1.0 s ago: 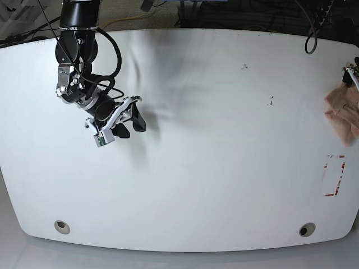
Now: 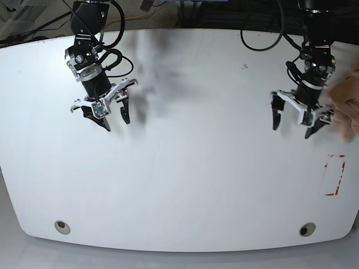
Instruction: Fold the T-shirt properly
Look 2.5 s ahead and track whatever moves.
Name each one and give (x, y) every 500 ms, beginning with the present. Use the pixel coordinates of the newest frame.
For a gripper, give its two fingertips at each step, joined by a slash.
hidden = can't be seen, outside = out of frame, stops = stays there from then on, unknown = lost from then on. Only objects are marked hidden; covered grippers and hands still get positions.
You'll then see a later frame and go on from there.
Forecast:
robot's left gripper: (308, 139)/(280, 131) (282, 84)/(252, 79) (275, 5)/outside outside outside outside
robot's right gripper: (127, 125)/(111, 131) (107, 81)/(92, 85) (103, 23)/(89, 26) outside outside (127, 9)/(116, 7)

